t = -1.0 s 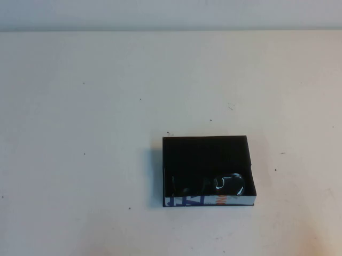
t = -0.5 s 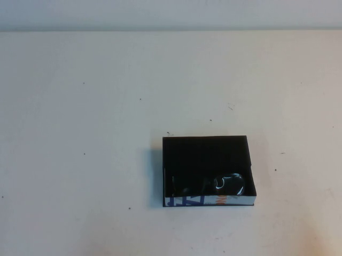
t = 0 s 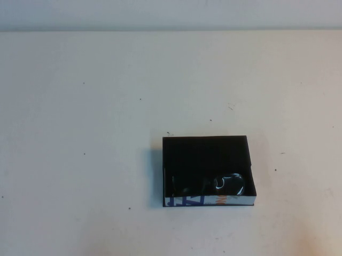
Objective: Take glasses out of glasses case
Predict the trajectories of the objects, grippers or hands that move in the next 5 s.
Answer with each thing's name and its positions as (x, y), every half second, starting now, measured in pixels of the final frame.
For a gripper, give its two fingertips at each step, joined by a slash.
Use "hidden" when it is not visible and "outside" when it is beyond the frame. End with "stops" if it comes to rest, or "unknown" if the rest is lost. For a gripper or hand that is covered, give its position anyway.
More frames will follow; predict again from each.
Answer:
black robot gripper: outside outside outside outside (273, 113)/(286, 127) (230, 168)/(253, 184) (210, 189)/(223, 202) (209, 194)/(220, 207) (209, 191)/(218, 204) (206, 190)/(215, 200) (203, 190)/(212, 196)

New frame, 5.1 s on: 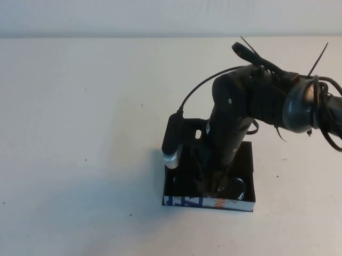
dark-framed glasses: (209, 187) (209, 187) (208, 186) (221, 155) (296, 166) (322, 179) (314, 190) (310, 192) stops
black glasses case with printed side: (209, 174) (209, 174) (208, 172) (211, 166) stops
black robot gripper: (203, 190)/(211, 195) (206, 189)/(215, 199) (204, 192)/(210, 202) (211, 163)/(215, 170) (287, 164)/(291, 172) (314, 172)/(318, 182) (307, 181)/(312, 193) outside outside outside outside

